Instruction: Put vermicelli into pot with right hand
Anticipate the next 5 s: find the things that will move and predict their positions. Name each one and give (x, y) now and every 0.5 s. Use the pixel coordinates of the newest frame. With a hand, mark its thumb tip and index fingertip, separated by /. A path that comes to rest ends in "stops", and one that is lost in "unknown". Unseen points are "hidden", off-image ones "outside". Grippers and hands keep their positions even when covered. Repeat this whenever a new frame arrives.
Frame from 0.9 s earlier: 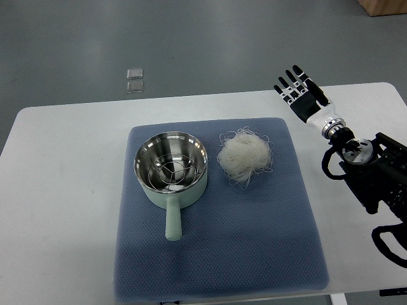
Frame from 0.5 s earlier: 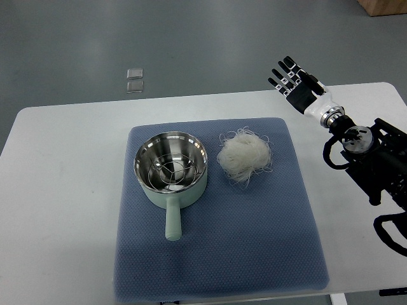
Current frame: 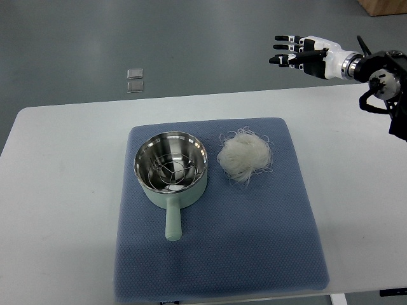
white vermicelli bundle: (245, 156) (245, 156) (245, 156) (245, 156) (244, 157) (248, 159) (253, 121) (194, 106) (164, 133) (155, 159) (164, 164)
black and white robot hand: (270, 61)/(275, 38) (268, 103)/(248, 68) (261, 138)/(233, 105) (256, 159)/(228, 126) (247, 169)/(222, 138) (244, 159)/(231, 144) (248, 115)/(234, 102) (188, 98)/(172, 81) (157, 125)/(140, 109) (150, 152)/(130, 136) (165, 143)/(137, 112)

